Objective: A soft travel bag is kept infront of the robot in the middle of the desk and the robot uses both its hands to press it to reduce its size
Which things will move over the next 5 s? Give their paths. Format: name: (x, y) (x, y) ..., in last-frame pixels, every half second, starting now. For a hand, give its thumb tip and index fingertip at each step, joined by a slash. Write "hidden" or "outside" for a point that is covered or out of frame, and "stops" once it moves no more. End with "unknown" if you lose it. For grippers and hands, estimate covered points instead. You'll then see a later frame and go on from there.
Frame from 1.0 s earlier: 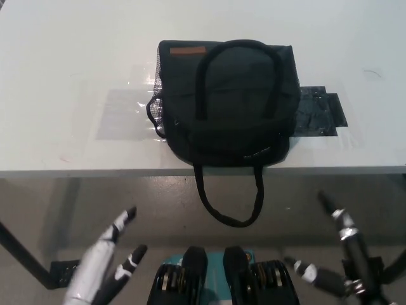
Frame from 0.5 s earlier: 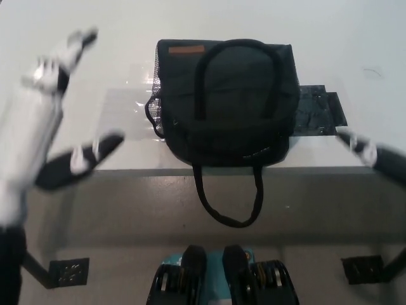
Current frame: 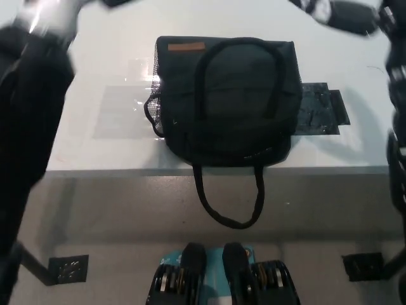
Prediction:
black soft travel bag: (227, 103) (227, 103) (227, 103) (227, 103) (227, 103) (227, 104) (230, 124) (230, 132) (228, 139) stops
left robot hand: outside outside outside (227, 0)/(196, 0) (228, 0)/(197, 0) (234, 34)/(202, 13) (224, 90)/(197, 69) (216, 112)/(196, 84) (215, 118)/(194, 91) (220, 134)/(200, 98) (219, 131)/(200, 95)
right robot hand: (287, 0)/(355, 0) outside (231, 19)/(276, 0) (228, 25)/(267, 0) (228, 30)/(269, 0) (230, 65)/(263, 12) (228, 91)/(258, 40) (228, 106)/(256, 57) (224, 119)/(253, 71) (221, 135)/(246, 89) (220, 132)/(247, 85)

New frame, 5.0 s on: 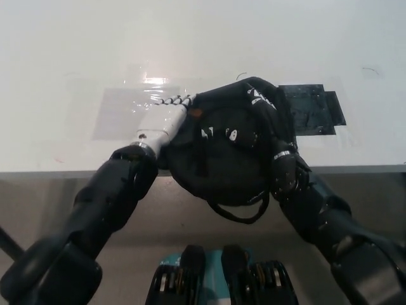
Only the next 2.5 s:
black soft travel bag: (230, 141) (221, 124) (218, 118) stops
left robot hand: (219, 131)/(200, 95) outside outside (173, 11)/(140, 0) (141, 118)/(124, 85) (122, 240)/(120, 191)
right robot hand: (220, 132)/(247, 85) (208, 42)/(247, 24) outside (259, 0)/(330, 0) (282, 84)/(349, 39) (286, 219)/(342, 149)

